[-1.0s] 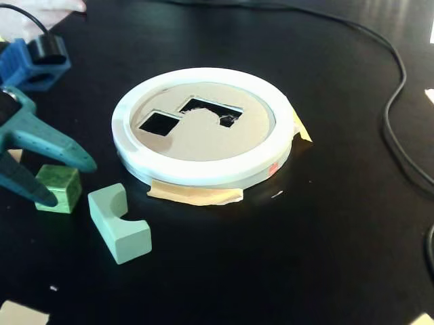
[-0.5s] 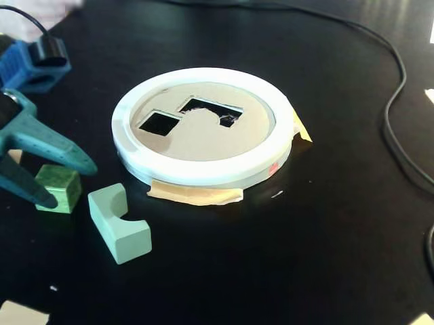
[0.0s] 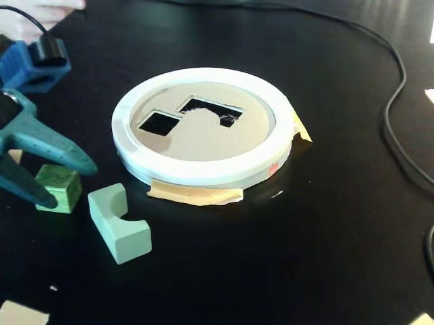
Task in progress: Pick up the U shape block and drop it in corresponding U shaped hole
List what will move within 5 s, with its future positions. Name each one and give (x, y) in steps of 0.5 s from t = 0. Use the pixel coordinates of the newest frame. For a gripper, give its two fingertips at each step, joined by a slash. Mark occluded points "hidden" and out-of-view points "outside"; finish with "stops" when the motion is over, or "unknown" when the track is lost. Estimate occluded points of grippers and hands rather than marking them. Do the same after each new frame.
mint green U-shaped block: (119, 223) (119, 223) (119, 223) (119, 223) (119, 223) (119, 223) (119, 223) (119, 223) (119, 223) (119, 223) (91, 221)
gripper: (62, 190)/(9, 224) (62, 190)/(9, 224) (62, 190)/(9, 224) (62, 190)/(9, 224) (63, 178)/(13, 218) (63, 150)/(21, 202) (86, 138)/outside (89, 195)/outside (95, 204)/outside (95, 205)/outside (97, 214)/(96, 214)

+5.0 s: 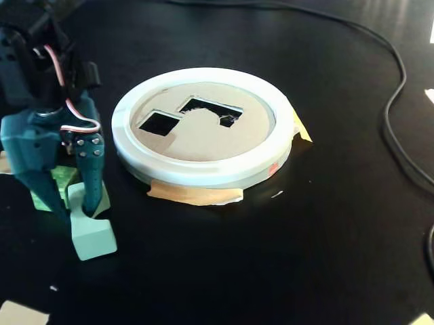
mint green U-shaped block: (91, 221) (116, 209) (98, 109) (143, 72) (201, 67) (209, 88) (209, 101) (210, 109) stops
gripper: (97, 214)/(96, 214) (118, 204)/(118, 204) (103, 127)/(103, 127) (124, 62)/(124, 62) (202, 65)/(202, 65) (203, 93)/(203, 92) (198, 92)/(198, 92) (195, 88)/(207, 35) (193, 74)/(189, 21) (193, 109)/(117, 105) (17, 118)/outside

